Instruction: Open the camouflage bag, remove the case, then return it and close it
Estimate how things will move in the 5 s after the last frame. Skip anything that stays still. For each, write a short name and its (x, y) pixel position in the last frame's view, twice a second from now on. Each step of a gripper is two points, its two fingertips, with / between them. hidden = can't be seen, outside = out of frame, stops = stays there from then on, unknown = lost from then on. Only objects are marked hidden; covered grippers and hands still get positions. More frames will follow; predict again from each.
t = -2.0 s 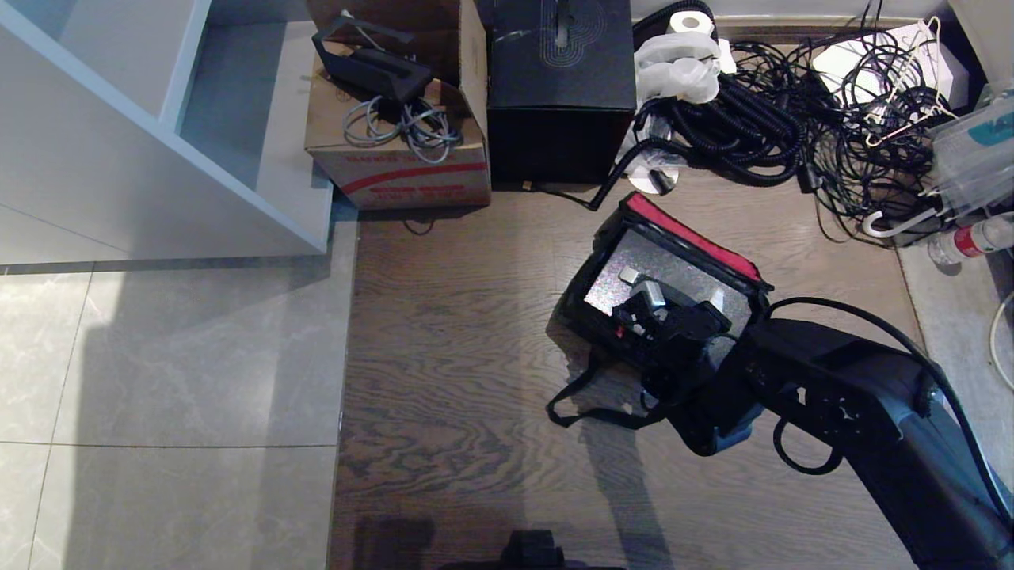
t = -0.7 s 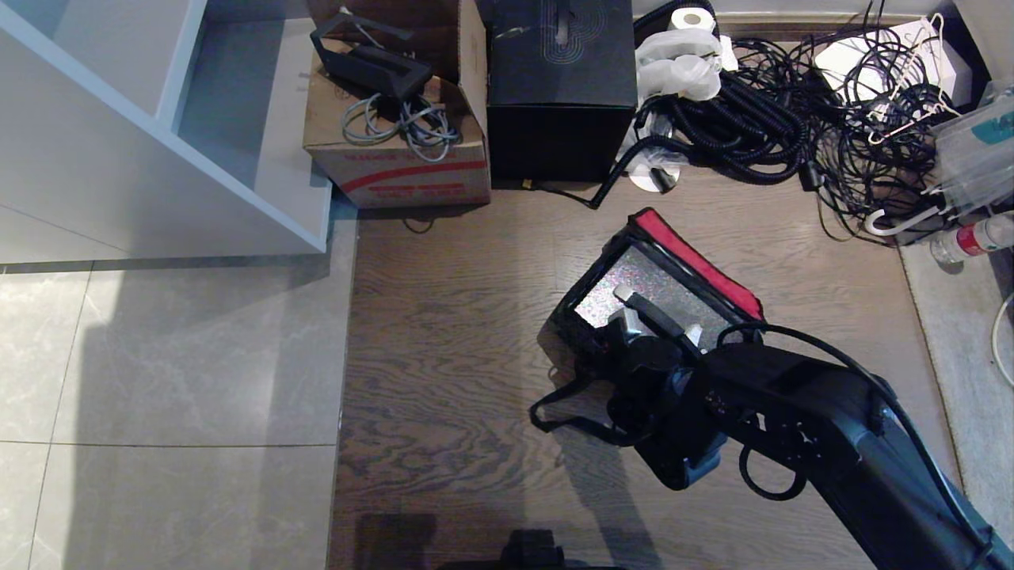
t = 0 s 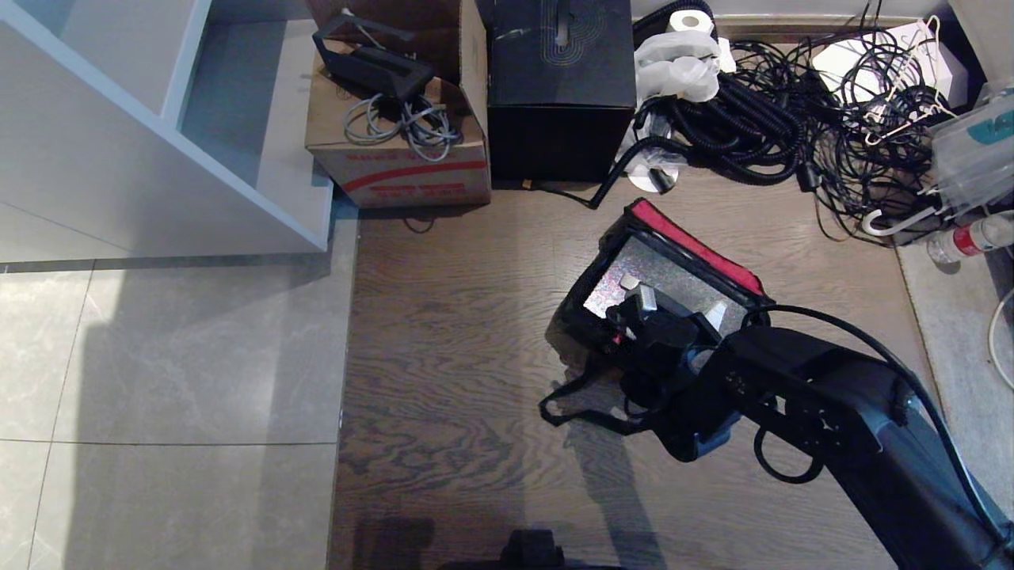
robot's right gripper: (688, 336)/(716, 319) (676, 334)/(707, 312) (652, 333)/(683, 301) (697, 341)/(744, 302) (725, 391)/(787, 387) (763, 359)/(811, 399) (754, 341)/(795, 386) (754, 355)/(779, 382) (758, 376)/(759, 377) (730, 415)/(732, 416) (722, 415)/(738, 426)

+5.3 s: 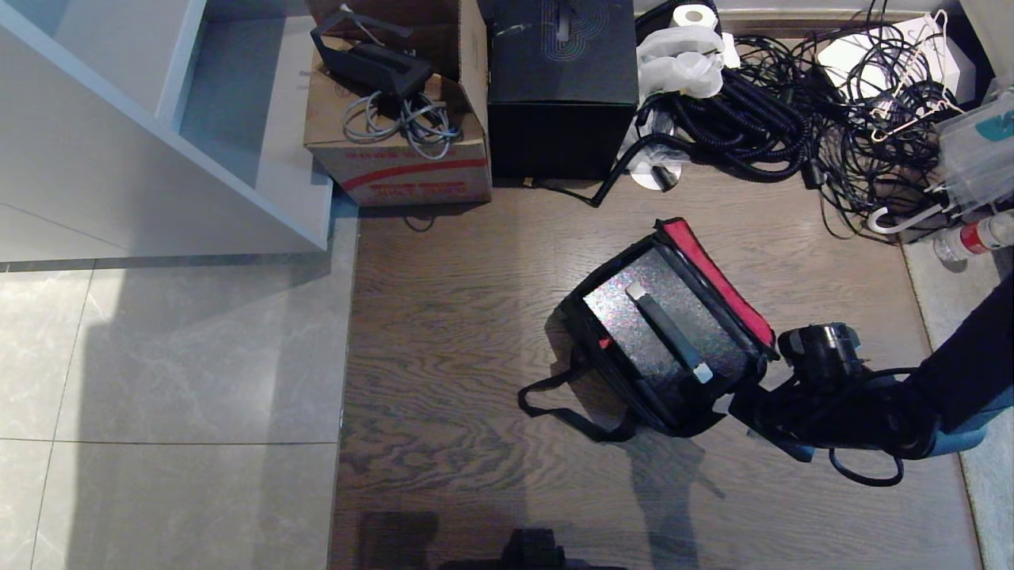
robot's right gripper: (720, 417)/(754, 439) (692, 425)/(751, 411) (641, 391)/(692, 346) (656, 389)/(696, 340) (609, 383)/(659, 339) (570, 429)/(599, 366) (631, 346)/(669, 288) (666, 360)/(713, 314) (655, 358)/(708, 324) (665, 348)/(717, 319) (687, 333)/(743, 310)

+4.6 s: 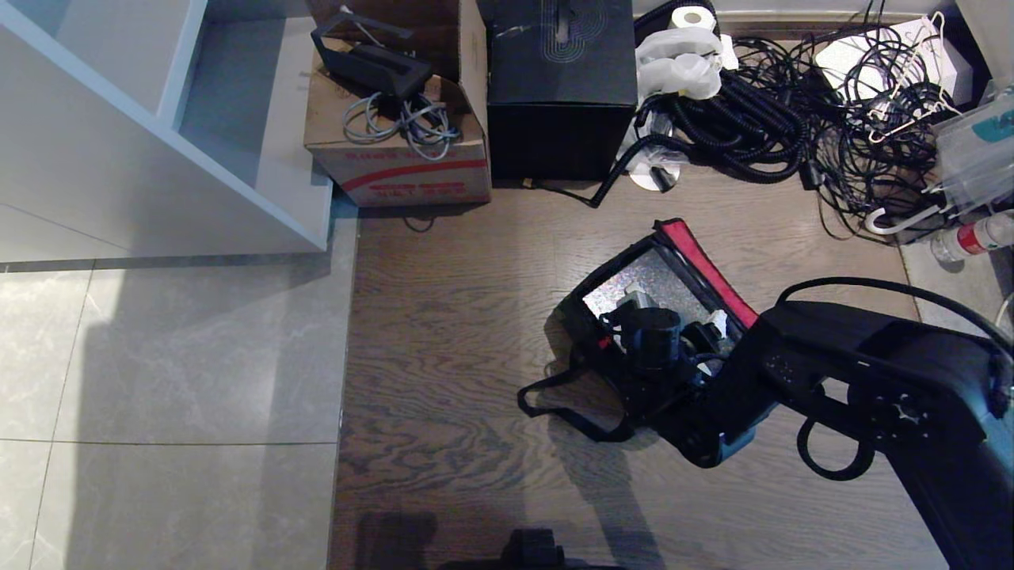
black case with handle: (661, 332) (670, 327) (681, 317) (686, 320) (683, 316) (680, 313) (679, 308) stops
robot's right gripper: (667, 345)/(720, 318) (697, 331)/(753, 308) (714, 330)/(771, 309) (730, 331)/(753, 322) (732, 328)/(737, 326) (719, 306)/(725, 304) (723, 278)/(730, 275) (739, 266)/(747, 263) (741, 271)/(748, 268) (725, 276)/(732, 274) (714, 284)/(721, 282)

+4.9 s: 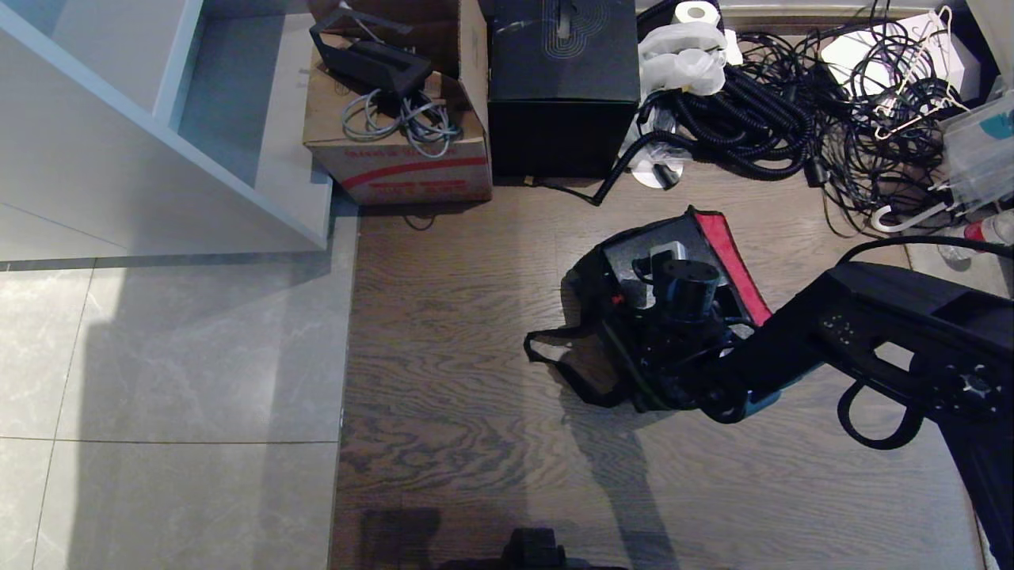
black bag with red lid: (672, 312) (678, 312) (682, 310) (684, 307) (685, 303) (682, 301) (674, 302) (627, 313) (608, 319) stops
black case with handle: (675, 306) (692, 293) (723, 280) (775, 268) (828, 255) (838, 259) (801, 281) (744, 295) (735, 297) (753, 294) (771, 290)
robot's right gripper: (713, 283)/(721, 281) (734, 267)/(742, 265) (768, 246)/(777, 244) (818, 225)/(828, 222) (905, 203)/(916, 199) (934, 212)/(945, 209) (863, 251)/(871, 249) (779, 269)/(786, 267) (777, 271)/(784, 269) (812, 264)/(819, 263) (830, 272)/(836, 270)

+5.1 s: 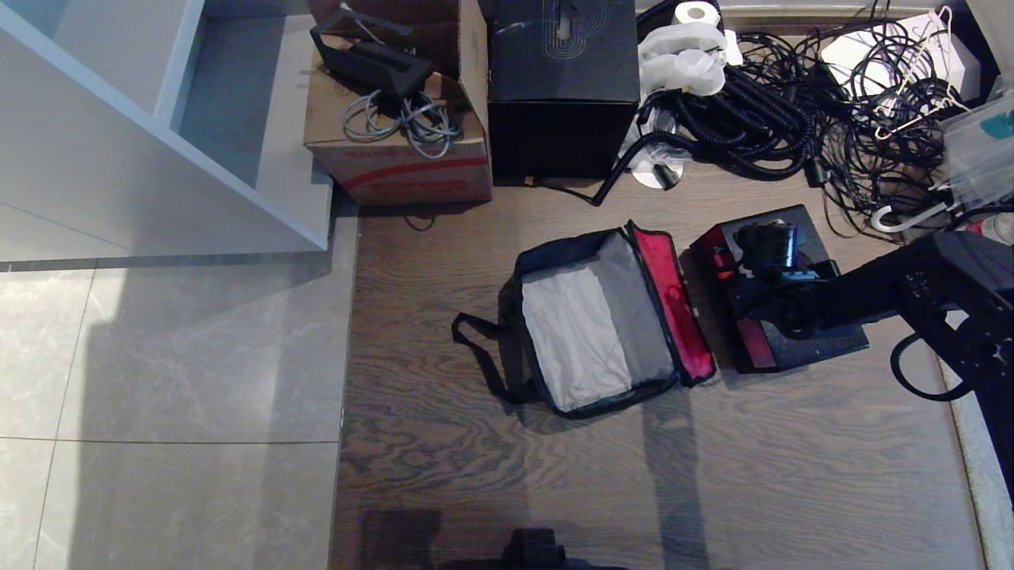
robot's right gripper: (828, 276)/(834, 274) (785, 332)/(824, 316) (766, 342)/(826, 313) (891, 404)/(932, 382) outside outside outside outside stops

